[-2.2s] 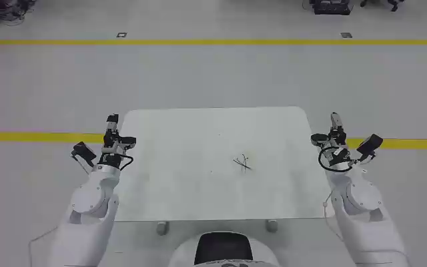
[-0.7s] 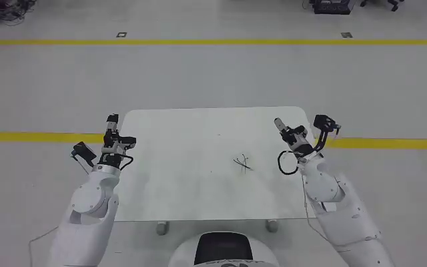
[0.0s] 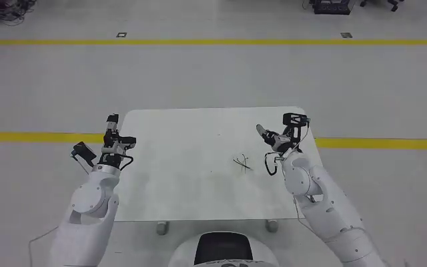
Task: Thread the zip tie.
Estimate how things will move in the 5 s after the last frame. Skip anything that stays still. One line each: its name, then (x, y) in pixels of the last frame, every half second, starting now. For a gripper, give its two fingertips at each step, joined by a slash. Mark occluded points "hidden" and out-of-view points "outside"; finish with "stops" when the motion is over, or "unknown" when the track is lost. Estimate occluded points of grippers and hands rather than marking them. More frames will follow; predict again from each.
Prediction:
robot's right gripper: (255, 126)/(286, 130) (241, 141)/(274, 134) (244, 146)/(276, 140) (239, 154)/(271, 149) (236, 161)/(265, 154) (234, 163)/(264, 157) (230, 161)/(260, 156) (229, 161)/(259, 155) stops

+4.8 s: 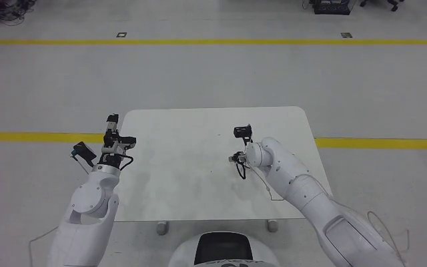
robot's right gripper: (227, 159)/(257, 156) (229, 160)/(255, 158) (234, 160)/(252, 159) (237, 162)/(251, 161) (239, 162)/(249, 161) (240, 162)/(249, 162) stops

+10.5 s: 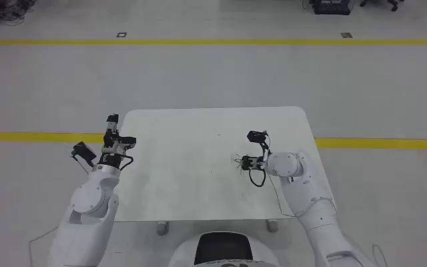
black zip tie: (240, 164) (238, 157) (239, 154) (244, 153) (250, 150) (254, 148) (252, 146) (250, 146) (249, 144) (247, 140) (252, 136)
robot's left gripper: (129, 139)/(113, 116) (129, 139)/(113, 116) (129, 139)/(113, 116) (129, 139)/(113, 116) (129, 139)/(113, 116) (129, 139)/(113, 116) (129, 139)/(113, 116) (129, 139)/(113, 116) (137, 129)/(138, 112) (144, 124)/(153, 114) (177, 128)/(206, 136)
robot's right gripper: (240, 163)/(240, 163) (237, 156)/(238, 156) (237, 155)/(237, 155) (247, 152)/(247, 152) (252, 149)/(252, 149) (253, 148)/(252, 148) (250, 144)/(250, 145) (250, 144)/(250, 145) (246, 140)/(246, 141) (246, 139)/(246, 139) (251, 135)/(251, 135)

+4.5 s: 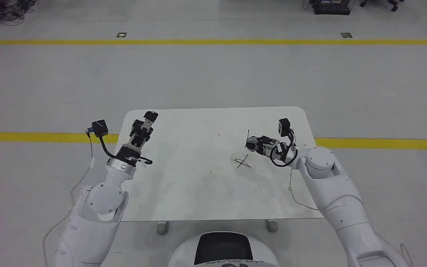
robot's left gripper: (144, 124)/(153, 114) (177, 128)/(206, 136) (182, 129)/(212, 140) (188, 134)/(218, 149) (187, 128)/(219, 154) (196, 124)/(225, 155) (219, 117)/(240, 154) (224, 121)/(236, 160) (235, 126)/(238, 166) (244, 130)/(240, 170) (242, 128)/(239, 167)

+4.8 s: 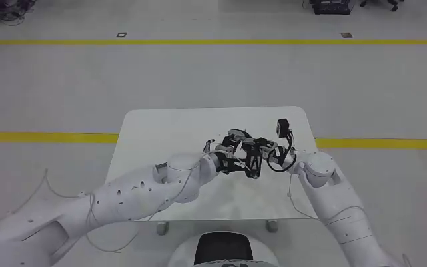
black zip tie: (243, 140) (243, 140) (243, 140) (242, 141) (240, 143) (240, 144) (241, 146) (243, 152) (245, 154) (245, 158) (244, 158)
robot's left gripper: (241, 128)/(238, 167) (241, 129)/(238, 167) (241, 138)/(239, 159) (242, 142)/(240, 154) (241, 145)/(240, 151) (240, 148)/(240, 148) (239, 146)/(239, 146) (242, 153)/(242, 154) stops
robot's right gripper: (242, 140)/(242, 140) (242, 139)/(242, 140) (242, 140)/(242, 140) (241, 141)/(241, 142) (239, 143)/(239, 143) (239, 143)/(239, 143) (240, 137)/(241, 149) (252, 128)/(252, 152) (266, 124)/(259, 151) (272, 124)/(263, 153) (277, 130)/(265, 156)

